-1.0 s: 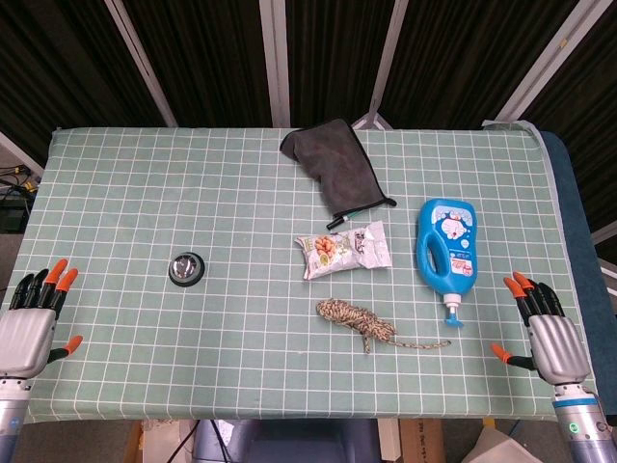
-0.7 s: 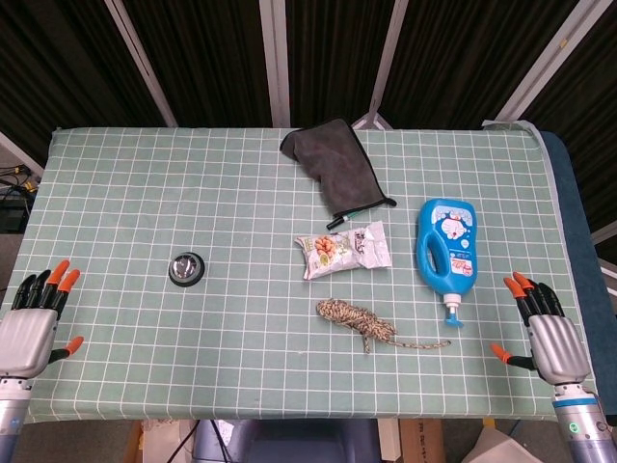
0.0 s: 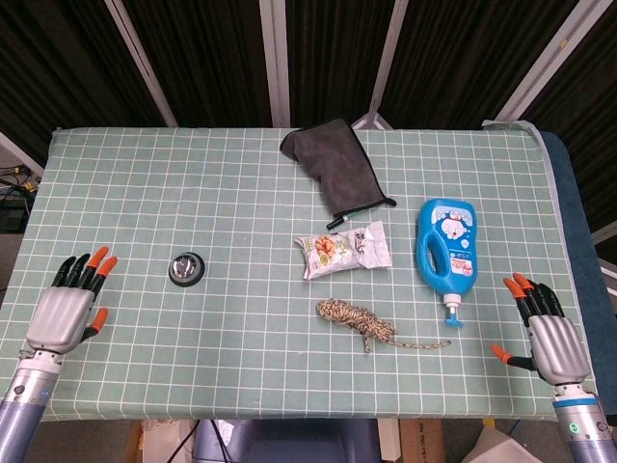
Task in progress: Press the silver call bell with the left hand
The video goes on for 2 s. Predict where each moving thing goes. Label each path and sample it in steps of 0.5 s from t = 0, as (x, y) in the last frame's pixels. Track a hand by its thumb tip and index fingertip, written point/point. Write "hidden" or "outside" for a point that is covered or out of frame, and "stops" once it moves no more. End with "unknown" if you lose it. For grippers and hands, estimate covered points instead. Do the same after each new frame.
left hand: (105, 310)/(116, 258) (149, 292)/(169, 253) (161, 293)/(181, 256) (162, 293)/(181, 256) (144, 295)/(154, 241)

